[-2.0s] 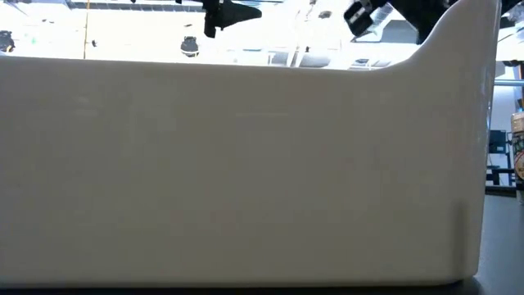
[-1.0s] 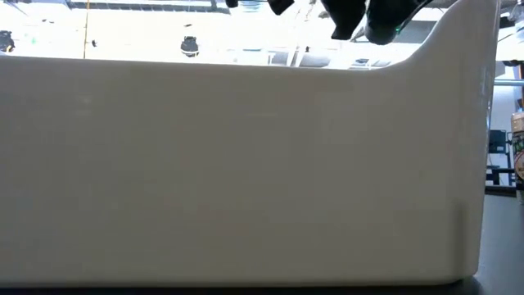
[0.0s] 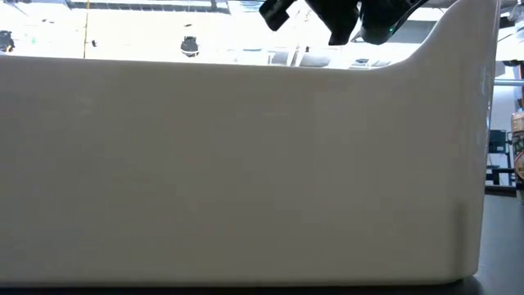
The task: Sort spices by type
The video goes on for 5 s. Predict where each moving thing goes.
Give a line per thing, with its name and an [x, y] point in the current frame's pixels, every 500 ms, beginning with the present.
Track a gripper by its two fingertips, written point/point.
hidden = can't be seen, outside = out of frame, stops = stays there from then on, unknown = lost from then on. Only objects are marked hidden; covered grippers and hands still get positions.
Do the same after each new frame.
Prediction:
left gripper: outside outside outside outside outside outside outside outside [269, 39]/[259, 52] [267, 79]/[258, 87] [262, 89]/[254, 97]
right gripper: outside outside outside outside outside outside outside outside [306, 55]/[319, 74] [321, 44]/[337, 68] [315, 53]/[332, 75]

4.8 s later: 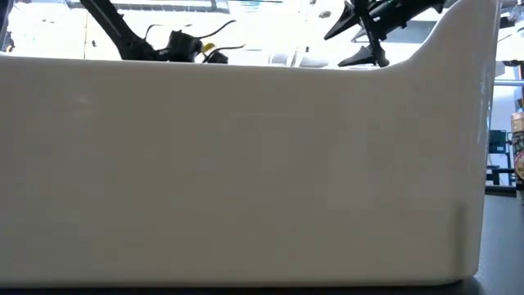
small glass spice jar with blue label: hidden hidden hidden [265, 67] [267, 69] [275, 69] [283, 70] [289, 70] [287, 66] stops
left gripper: [264, 94]/[255, 102] [260, 82]/[252, 90] [259, 53]/[254, 65] [265, 42]/[259, 55] [265, 45]/[260, 57] [266, 43]/[264, 56] [266, 42]/[268, 56] [269, 42]/[271, 56] [277, 45]/[271, 59] [281, 48]/[271, 60] [280, 49]/[271, 61]
right gripper: [324, 39]/[337, 66] [301, 75]/[324, 88] [265, 76]/[287, 89] [254, 71]/[276, 86] [261, 75]/[275, 84] [271, 75]/[285, 83] [281, 76]/[294, 83] [288, 75]/[301, 82] [285, 72]/[298, 80] stops

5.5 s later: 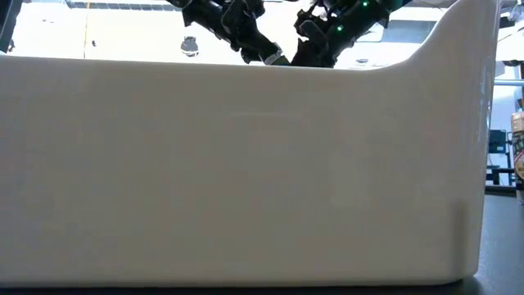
left gripper: [280, 51]/[271, 62] [255, 94]/[246, 99] [260, 127]/[251, 130] [266, 127]/[257, 130] [267, 127]/[258, 130] [267, 127]/[258, 130] [270, 125]/[256, 130] [270, 114]/[253, 122] [266, 89]/[249, 100] [260, 57]/[247, 74] [251, 31]/[243, 56]
right gripper: [284, 72]/[298, 80] [316, 77]/[347, 85] [316, 75]/[348, 85] [315, 75]/[348, 85] [315, 75]/[348, 85] [315, 75]/[348, 85] [316, 75]/[349, 85] [325, 75]/[359, 84] [358, 73]/[392, 79] [424, 64]/[455, 67] [460, 56]/[486, 59]

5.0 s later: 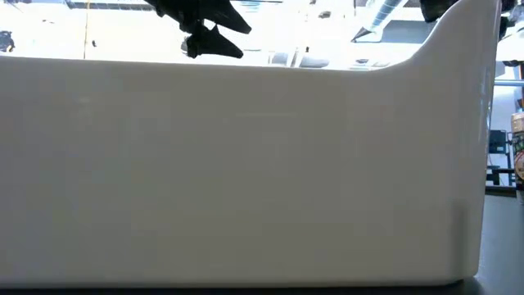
spice jar with copper lid and green label: [522, 157] [522, 157] [522, 157] [522, 157] [522, 157] [522, 157] [519, 158] [516, 158] [458, 138] [362, 104] [267, 69]
left gripper: [251, 31]/[243, 56] [251, 20]/[242, 49] [251, 20]/[243, 49] [231, 29]/[230, 51] [216, 29]/[219, 47] [219, 31]/[220, 48] [216, 34]/[218, 50] [212, 36]/[214, 52] [193, 34]/[197, 51] [165, 30]/[172, 49] [137, 26]/[147, 47]
right gripper: [460, 56]/[486, 59] [467, 66]/[496, 66] [463, 57]/[490, 57] [469, 88]/[502, 86] [487, 111]/[513, 111] [513, 131]/[522, 129] [506, 136]/[522, 133] [503, 136]/[522, 133] [446, 115]/[470, 117] [352, 80]/[381, 91] [258, 44]/[292, 65]

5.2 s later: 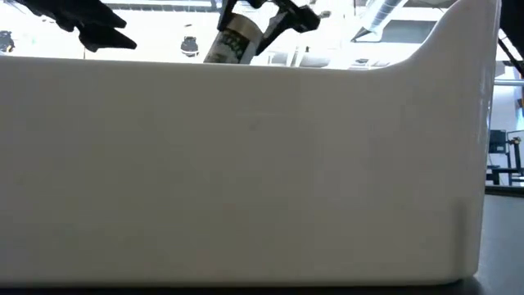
spice jar with copper lid and green label: [228, 56] [230, 48] [232, 39] [241, 35] [231, 29] [222, 22] [221, 23] [222, 25] [226, 23] hidden hidden
left gripper: [126, 25]/[137, 46] [156, 20]/[165, 48] [186, 16]/[193, 50] [203, 8]/[209, 40] [210, 11]/[215, 37] [220, 22]/[215, 39] [219, 23]/[215, 39] [220, 25]/[215, 40] [219, 16]/[217, 32] [219, 7]/[218, 24] [219, 4]/[219, 23]
right gripper: [220, 30]/[256, 55] [223, 20]/[258, 47] [226, 11]/[260, 39] [235, 7]/[268, 36] [230, 0]/[259, 30] [228, 0]/[249, 26] [227, 0]/[248, 26] [223, 0]/[250, 28] [235, 0]/[270, 25] outside outside

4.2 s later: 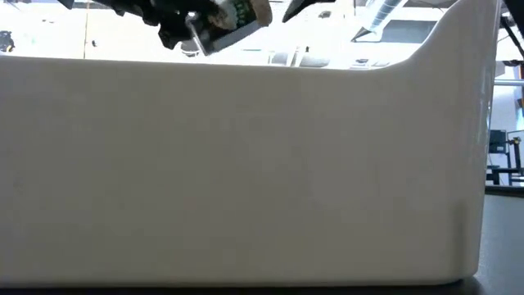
spice jar with copper lid and green label: [228, 20] hidden hidden hidden hidden hidden hidden hidden hidden hidden [259, 72]
left gripper: [219, 9]/[218, 25] [219, 6]/[219, 24] [219, 3]/[220, 22] [219, 2]/[220, 21] [187, 0]/[192, 16] [152, 22]/[161, 43] [152, 31]/[160, 51] [153, 36]/[160, 55] stops
right gripper: [244, 0]/[283, 22] outside outside outside [264, 0]/[280, 17] [238, 92]/[260, 90] [238, 125]/[260, 119] [240, 146]/[261, 138] [244, 134]/[265, 127] [248, 106]/[270, 100] [251, 78]/[276, 74]

